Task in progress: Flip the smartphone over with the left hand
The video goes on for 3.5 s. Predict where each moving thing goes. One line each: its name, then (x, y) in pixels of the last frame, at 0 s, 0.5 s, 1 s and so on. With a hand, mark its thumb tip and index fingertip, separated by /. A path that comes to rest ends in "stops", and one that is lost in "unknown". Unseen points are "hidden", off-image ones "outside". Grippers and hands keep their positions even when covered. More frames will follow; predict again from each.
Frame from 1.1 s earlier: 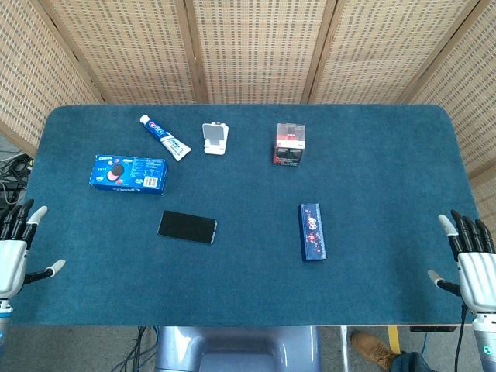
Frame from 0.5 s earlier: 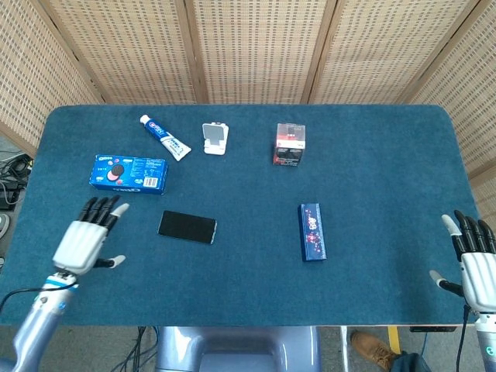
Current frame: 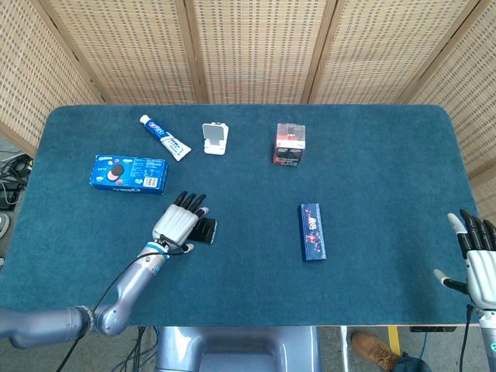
teal smartphone: (187, 227) (187, 227) (187, 227) (190, 227) (207, 226) (226, 227) (224, 229) (194, 234)
left robot hand: (192, 246)/(207, 209) (198, 245)/(212, 211) (201, 245)/(213, 212) (204, 245)/(214, 212) (219, 243)/(227, 209) (231, 241)/(237, 206) (222, 239)/(224, 205) (188, 243)/(187, 198)

